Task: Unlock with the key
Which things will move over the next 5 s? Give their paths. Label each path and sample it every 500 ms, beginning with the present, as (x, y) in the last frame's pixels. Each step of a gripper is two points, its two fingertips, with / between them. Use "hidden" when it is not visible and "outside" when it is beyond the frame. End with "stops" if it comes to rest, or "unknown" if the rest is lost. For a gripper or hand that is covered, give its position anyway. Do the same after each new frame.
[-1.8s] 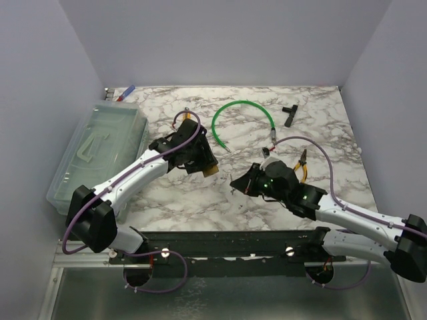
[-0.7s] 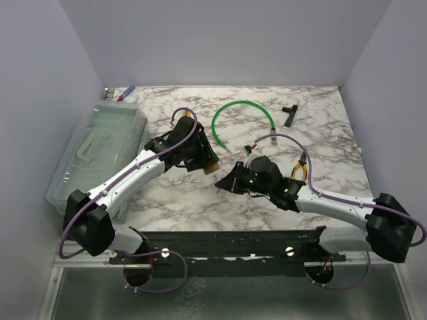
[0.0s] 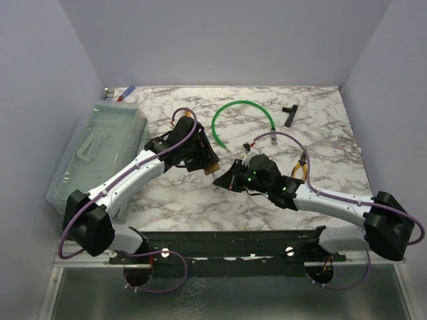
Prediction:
brass padlock: (208, 161) (208, 161) (208, 161) (208, 159) (208, 158) (208, 155) (208, 153) (209, 151) (209, 152) (208, 153) (206, 153)
small silver keys on ring: (215, 181) (215, 181) (216, 180) (215, 179) (215, 178) (215, 176) (215, 174) (216, 172) (218, 171) (218, 173) (217, 175)
robot's left gripper: (206, 166)/(218, 159) (206, 166)/(218, 159) (206, 166)/(218, 159) (206, 164)/(218, 158) (207, 163)/(218, 156) (207, 161)/(219, 155) (206, 161)/(217, 155) (206, 156)/(217, 150) (208, 156)/(219, 149) (206, 158)/(216, 151) (203, 158)/(212, 150)
robot's right gripper: (215, 182)/(215, 182) (215, 181)/(215, 181) (216, 180)/(216, 180) (216, 178)/(216, 178) (216, 177)/(216, 177) (217, 175)/(217, 175) (215, 175)/(215, 175) (215, 171)/(215, 171) (220, 168)/(220, 168) (219, 171)/(219, 171) (218, 176)/(218, 176)

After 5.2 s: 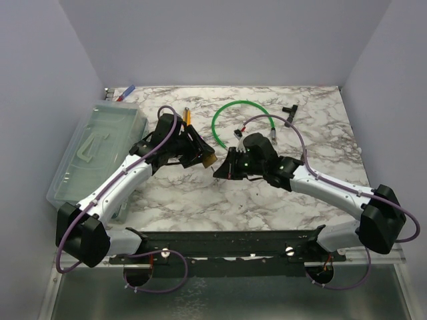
small silver keys on ring: (214, 175) (214, 175) (216, 172) (215, 171) (214, 170) (214, 168) (214, 167) (214, 167) (214, 165) stops
robot's right gripper: (215, 175)/(215, 175) (215, 175)/(215, 175) (216, 172)/(216, 172) (216, 170)/(216, 170) (214, 168)/(214, 168) (214, 165)/(214, 165) (213, 165)/(213, 165) (213, 164)/(213, 164) (214, 161)/(214, 161) stops

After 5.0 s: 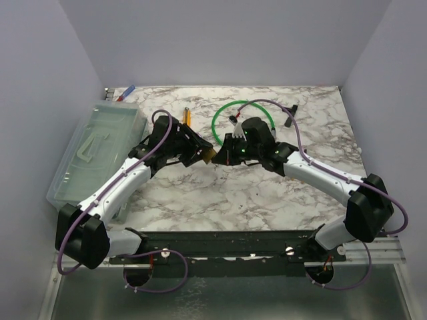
small silver keys on ring: (214, 163) (216, 165) (218, 167) (220, 169) (220, 169) (219, 169) (217, 169) (217, 168) (216, 167) (214, 166) (211, 163)
robot's right gripper: (214, 159)/(214, 159) (215, 162)/(215, 162) (213, 163)/(221, 162) (217, 160)/(227, 159) (219, 166)/(223, 166) (219, 167)/(222, 167) (220, 167)/(220, 167) (217, 165)/(218, 165) (216, 165)/(216, 165) (214, 165)/(214, 165) (211, 159)/(211, 159)

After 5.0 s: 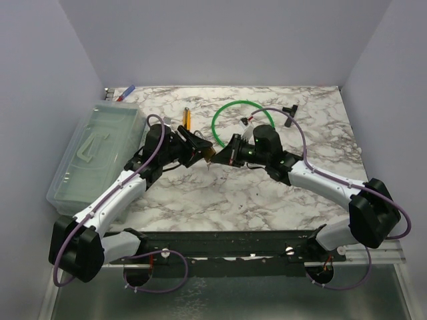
brass padlock: (205, 147) (205, 140) (207, 138) (209, 142) (209, 143) (209, 144) (210, 147) (211, 149) (211, 153) (211, 157) (211, 160)
small silver keys on ring: (211, 163) (208, 158) (211, 158) (217, 161) (216, 161) (216, 162) (218, 163) (221, 164) (222, 167) (223, 170) (224, 174)
robot's left gripper: (206, 154)/(212, 144) (207, 147)/(212, 138) (207, 147)/(211, 138) (210, 151)/(214, 141) (210, 151)/(214, 140) (209, 149)/(213, 139) (207, 151)/(213, 137) (202, 145)/(209, 133) (205, 145)/(209, 139) (205, 149)/(208, 142) (204, 156)/(208, 148)
robot's right gripper: (211, 159)/(211, 159) (209, 155)/(209, 155) (210, 155)/(211, 155) (214, 158)/(223, 155) (205, 155)/(216, 152) (206, 147)/(211, 146) (207, 146)/(211, 146) (212, 152)/(215, 151) (211, 159)/(213, 158) (212, 162)/(214, 160) (214, 166)/(217, 164)

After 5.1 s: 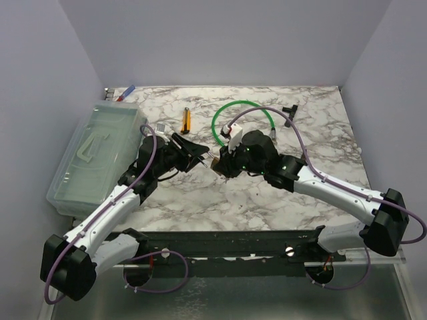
brass padlock: (211, 160) (212, 162) (212, 163) (211, 166) (209, 168) (207, 170) (204, 168) (206, 163) (221, 158) (245, 162) (262, 170)
small silver keys on ring: (224, 175) (225, 175) (226, 176) (223, 180) (219, 184) (216, 183) (214, 184) (218, 183) (230, 178) (247, 180) (262, 183)
robot's left gripper: (204, 156)/(208, 149) (205, 160)/(211, 149) (204, 161)/(212, 149) (205, 160)/(212, 151) (209, 154)/(211, 150) (210, 153)/(210, 152) (208, 147)/(208, 147) (207, 149)/(208, 149) (201, 159)/(207, 158) (178, 161)/(196, 161) (164, 163)/(185, 164)
robot's right gripper: (215, 166)/(217, 164) (216, 166)/(218, 164) (215, 167)/(218, 165) (212, 171)/(214, 169) (208, 173)/(211, 171) (207, 175)/(209, 174) (204, 171)/(205, 171) (206, 168)/(206, 168) (217, 165)/(217, 166) (243, 164)/(244, 166) (259, 172)/(261, 174)

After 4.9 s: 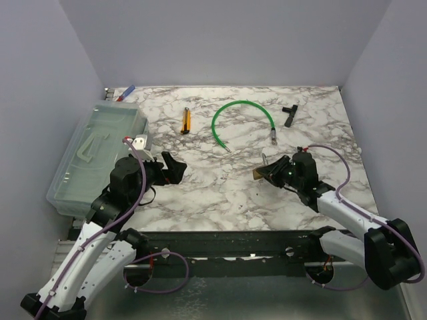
brass padlock: (262, 169) (262, 175) (256, 172) (258, 171) (259, 171) (257, 171) (254, 170) (249, 167) stops
small silver keys on ring: (262, 182) (261, 189) (257, 187) (259, 188) (262, 190) (260, 190) (258, 190) stops
robot's right gripper: (258, 170)/(260, 172) (258, 177)/(260, 180) (250, 173)/(253, 176) (252, 166)/(262, 176) (263, 167)/(272, 173) (262, 172)/(271, 177) (254, 172)/(262, 176) (247, 165)/(254, 169) (247, 146)/(260, 151) (264, 140)/(279, 141) (287, 147)/(302, 149)

